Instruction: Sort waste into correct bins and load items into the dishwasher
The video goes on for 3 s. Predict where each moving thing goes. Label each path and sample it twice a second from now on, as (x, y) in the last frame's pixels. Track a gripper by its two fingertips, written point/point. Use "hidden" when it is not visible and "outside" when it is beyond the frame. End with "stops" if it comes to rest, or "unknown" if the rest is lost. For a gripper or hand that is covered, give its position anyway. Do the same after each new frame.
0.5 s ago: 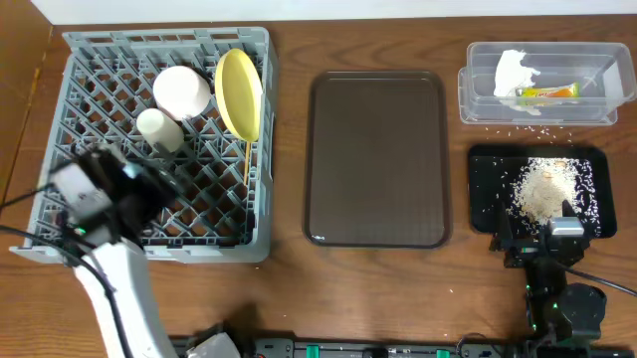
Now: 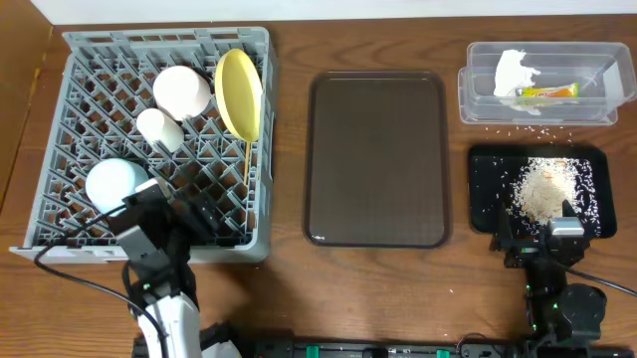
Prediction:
light blue bowl: (116, 186) (119, 191) (122, 195) (124, 197) stops
pale pink bowl: (181, 92) (183, 96) (185, 99) (186, 101) stops
white cup: (160, 129) (162, 134) (164, 137) (165, 140) stops
yellow plate: (239, 94) (241, 98) (243, 101) (244, 103) stops
wooden chopstick: (248, 147) (250, 152) (253, 155) (255, 157) stops
robot's left gripper: (168, 213)/(205, 194) (188, 211)/(227, 200) (194, 212)/(235, 202) (208, 213)/(251, 209) (204, 204)/(250, 202) stops

